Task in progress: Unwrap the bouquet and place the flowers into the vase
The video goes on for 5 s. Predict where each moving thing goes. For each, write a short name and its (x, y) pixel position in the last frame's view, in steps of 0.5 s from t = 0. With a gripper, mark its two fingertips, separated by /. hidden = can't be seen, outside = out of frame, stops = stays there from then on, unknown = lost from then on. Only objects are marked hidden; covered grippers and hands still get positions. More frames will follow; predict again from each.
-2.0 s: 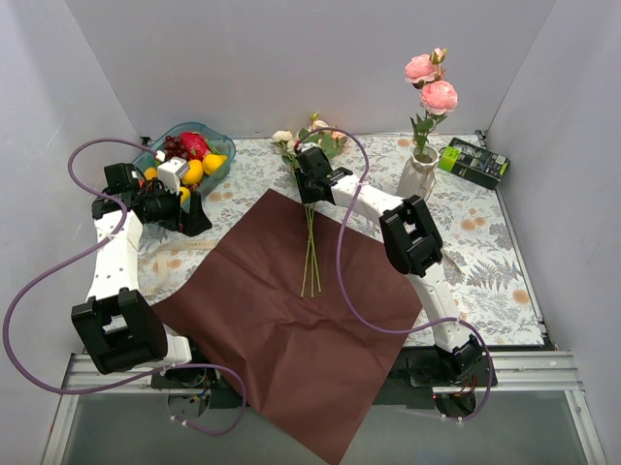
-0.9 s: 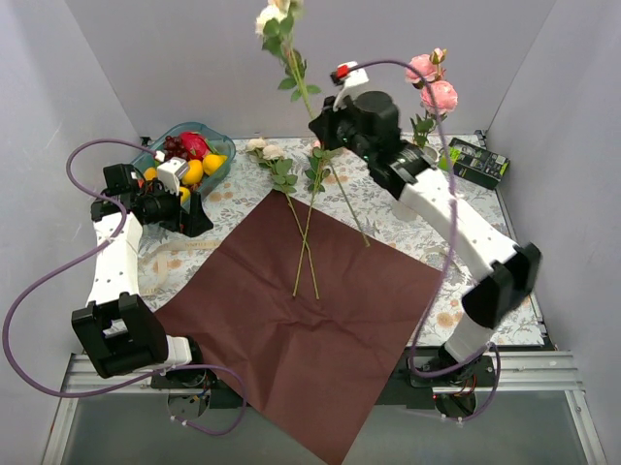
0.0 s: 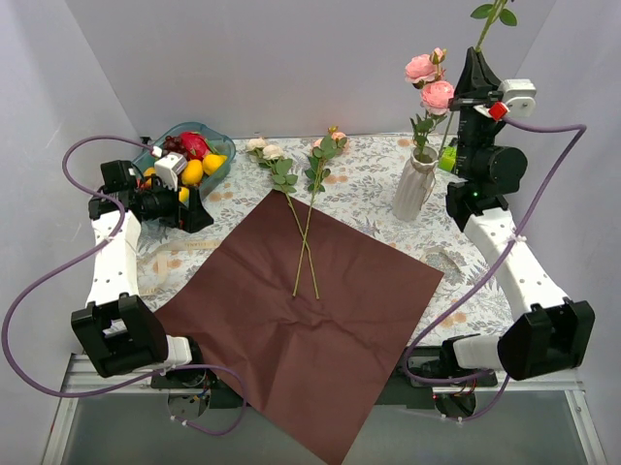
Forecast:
tall cream rose stem: (477, 48) (462, 51) (447, 58) (447, 80) (441, 87) (418, 86) (399, 88) stops
robot's right gripper: (475, 47)/(475, 47) (460, 47)/(460, 47) (439, 69)/(460, 69) (446, 60)/(483, 60) (436, 56)/(472, 56) (359, 125)/(399, 115) (316, 176)/(350, 166) (291, 206)/(318, 202) (300, 207)/(322, 206) (304, 199)/(322, 199) (313, 200)/(314, 200)

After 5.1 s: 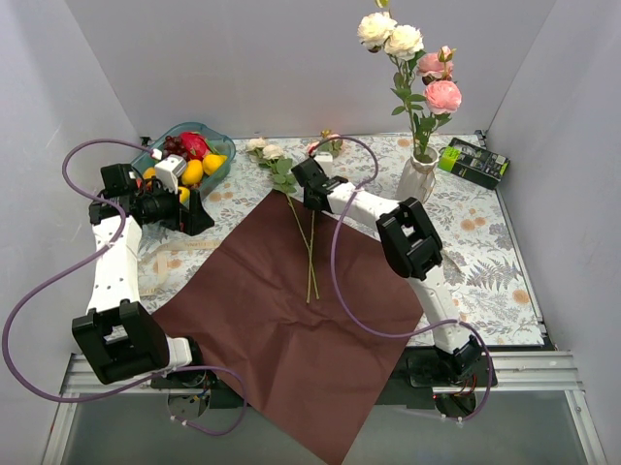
tall cream rose stem: (403, 85) (403, 85) (403, 85) (403, 85) (403, 85) (403, 85) (404, 84) (429, 84) (441, 84) stops
peach rose stem: (318, 199) (290, 112) (423, 66) (467, 53) (463, 61) (453, 80) (426, 103) (393, 101) (397, 103) (394, 106) (393, 107)
robot's right gripper: (315, 203)/(316, 203) (297, 130)/(298, 130) (464, 37)/(467, 37) (477, 36)/(479, 36) (467, 41)/(469, 41) (433, 68)/(467, 66) (406, 70)/(452, 64) (285, 157)/(319, 134) (270, 178)/(299, 157) (283, 217)/(303, 204) (286, 212)/(300, 205)

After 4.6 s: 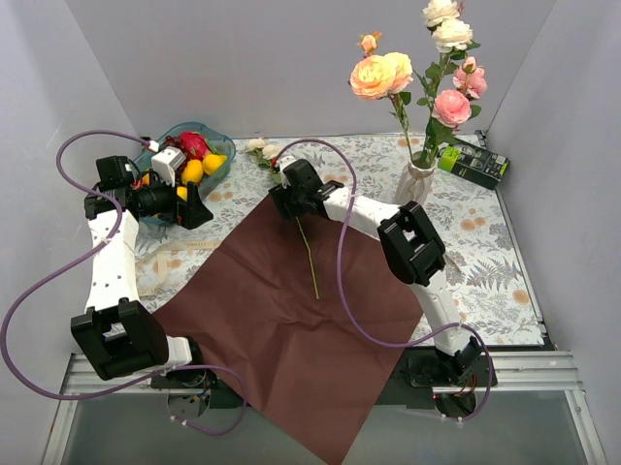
peach rose stem: (394, 107) (393, 107) (392, 107) (419, 111) (403, 124) (397, 117) (393, 112) stops
ivory rose stem: (287, 201) (287, 201) (287, 201) (321, 100) (435, 59) (451, 58) (457, 61) (450, 67) (446, 71) (441, 75) (434, 82)
robot's right gripper: (283, 214)/(302, 203) (289, 211)/(299, 206) (294, 204)/(294, 204) (292, 97)/(292, 97) (438, 52)/(438, 52) (448, 61)/(448, 61) (460, 59)/(460, 59) (453, 64)/(453, 64) (444, 60)/(444, 60) (454, 57)/(454, 57) (438, 89)/(438, 89)

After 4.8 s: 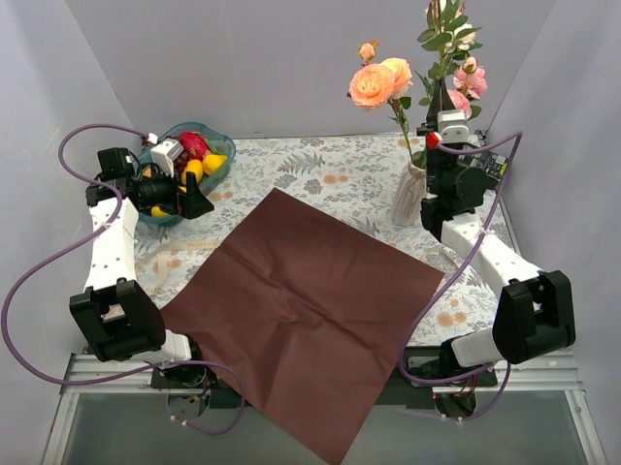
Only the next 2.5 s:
ivory rose stem: (438, 78) (426, 91) (415, 104) stops
robot's left gripper: (190, 198)/(214, 206) (189, 194)/(213, 203) (189, 191)/(213, 199) (190, 198)/(215, 207) (191, 210)/(216, 220) (190, 217)/(216, 224)
robot's right gripper: (442, 76)/(442, 76) (418, 112)/(459, 109) (413, 134)/(456, 129) (403, 206)/(403, 206) (404, 236)/(409, 234) (401, 248)/(435, 249)

